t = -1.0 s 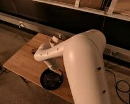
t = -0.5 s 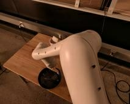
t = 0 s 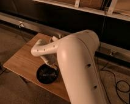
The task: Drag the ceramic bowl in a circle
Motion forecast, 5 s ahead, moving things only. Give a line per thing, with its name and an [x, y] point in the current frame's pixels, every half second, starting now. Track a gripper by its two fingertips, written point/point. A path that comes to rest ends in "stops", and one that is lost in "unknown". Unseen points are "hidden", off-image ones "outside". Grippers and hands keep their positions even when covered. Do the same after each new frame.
black ceramic bowl: [48, 74] [50, 70] [54, 67] [59, 64] [62, 68] [65, 72] [58, 77] [52, 81] [48, 76] [50, 71] [55, 67]
robot's right gripper: [57, 68]/[57, 68] [59, 66]/[60, 65] [64, 63]/[64, 62] [70, 62]/[70, 62] [74, 65]/[75, 65] [75, 70]/[76, 70] [70, 74]/[71, 74] [62, 76]/[62, 76] [57, 71]/[58, 71] [59, 66]/[60, 65] [65, 64]/[66, 63]

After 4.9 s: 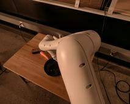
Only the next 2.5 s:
black ceramic bowl: [54, 67] [60, 65] [63, 66] [62, 69] stops
robot's right gripper: [64, 64]/[65, 64] [70, 62]/[71, 62] [73, 63]/[74, 63] [72, 67]/[73, 67] [71, 69]/[74, 67] [68, 71]/[77, 65]

